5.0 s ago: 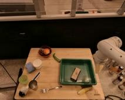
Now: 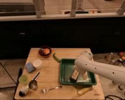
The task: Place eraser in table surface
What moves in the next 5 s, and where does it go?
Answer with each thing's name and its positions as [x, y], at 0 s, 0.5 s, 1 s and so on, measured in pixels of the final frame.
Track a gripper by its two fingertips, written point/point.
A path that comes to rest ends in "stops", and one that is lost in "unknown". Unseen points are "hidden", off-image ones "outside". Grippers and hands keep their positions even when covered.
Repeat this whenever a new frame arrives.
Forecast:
robot gripper: [75, 73]/[86, 80] [76, 73]/[85, 79] [76, 73]/[85, 79] [76, 73]/[84, 79] [77, 73]/[84, 79] [77, 73]/[84, 78] [77, 73]/[83, 78] [77, 73]/[83, 78] [78, 73]/[82, 78] stops

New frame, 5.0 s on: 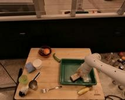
wooden block eraser: [77, 76] [76, 76] [75, 76] [74, 76] [73, 76] [72, 76] [71, 76] [70, 76] [69, 76] [68, 76] [67, 76]
robot gripper: [78, 73]/[82, 77] [77, 73]/[81, 77] [76, 72]/[80, 77] [75, 72]/[79, 77] [74, 72]/[78, 77] [73, 72]/[77, 77] [72, 72]/[76, 76] [71, 72]/[75, 76] [70, 72]/[74, 76] [69, 72]/[74, 76] [68, 72]/[73, 76]

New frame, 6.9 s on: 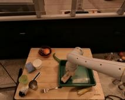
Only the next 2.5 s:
wooden block eraser: [67, 77] [65, 75] [62, 74] [58, 74] [54, 75] [53, 75]
robot gripper: [68, 73]/[72, 76] [65, 70]/[70, 74] [62, 69]/[67, 72] [57, 70]/[62, 72] [52, 71]/[58, 72] [52, 71]/[57, 73]

